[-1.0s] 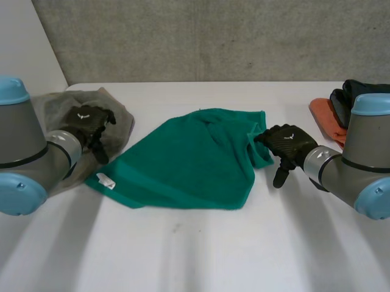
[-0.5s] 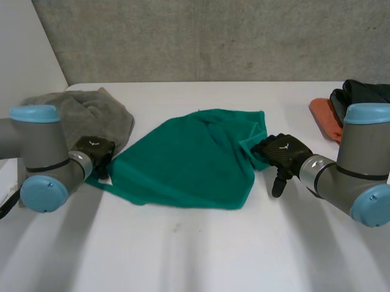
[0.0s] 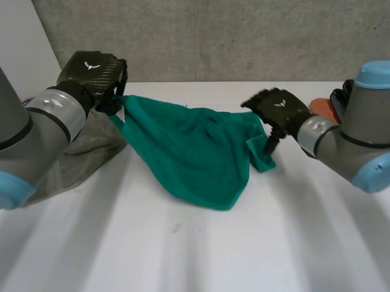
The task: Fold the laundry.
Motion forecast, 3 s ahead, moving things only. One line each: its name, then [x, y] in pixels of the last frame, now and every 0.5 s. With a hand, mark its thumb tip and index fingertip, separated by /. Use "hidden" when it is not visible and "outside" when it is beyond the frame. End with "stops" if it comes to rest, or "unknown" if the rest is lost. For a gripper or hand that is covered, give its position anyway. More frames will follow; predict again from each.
green towel: [196, 150] [194, 172] [208, 170] [222, 168] [236, 166] [220, 116] [211, 91]
left robot hand: [115, 109]/[120, 97] [129, 119]/[135, 105] [121, 123]/[128, 110] [114, 127]/[121, 114] [106, 131]/[113, 119] [79, 68]/[87, 53] [83, 85]/[88, 72]
right robot hand: [268, 153]/[242, 105] [204, 156]/[174, 127] [235, 160]/[204, 127] [266, 164]/[234, 128] [297, 168]/[263, 128] [318, 98]/[303, 78] [301, 114]/[290, 97]

